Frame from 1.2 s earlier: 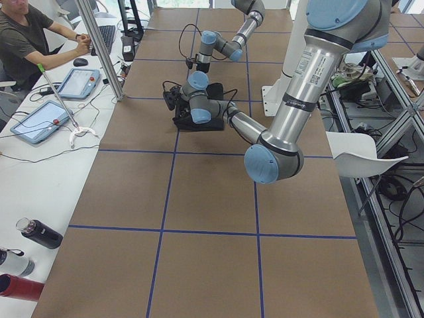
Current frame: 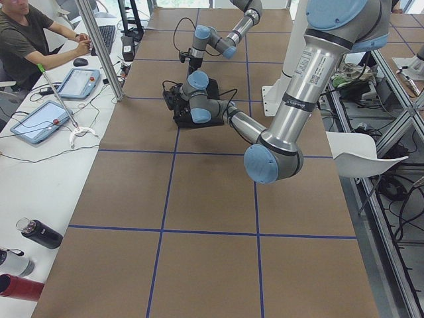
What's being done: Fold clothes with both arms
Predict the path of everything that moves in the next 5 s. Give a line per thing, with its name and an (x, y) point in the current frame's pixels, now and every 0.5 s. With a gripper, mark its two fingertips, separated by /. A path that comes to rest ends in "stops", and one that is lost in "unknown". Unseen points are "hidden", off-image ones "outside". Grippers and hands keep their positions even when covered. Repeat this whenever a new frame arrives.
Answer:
robot's left gripper: (179, 114)/(172, 98) (177, 112)/(171, 96) (165, 116)/(163, 99) (153, 140)/(158, 123) (149, 162)/(158, 146) (151, 176)/(163, 159) (150, 197)/(164, 181) (148, 222)/(164, 206) (161, 231)/(176, 214) (174, 226)/(187, 206) (176, 228)/(188, 207)
robot's right gripper: (192, 84)/(192, 84) (187, 81)/(186, 77) (178, 60)/(177, 53) (183, 37)/(182, 30) (195, 24)/(195, 18) (201, 19)/(202, 12) (205, 11)/(207, 6) (207, 5)/(209, 0) (212, 4)/outside stops

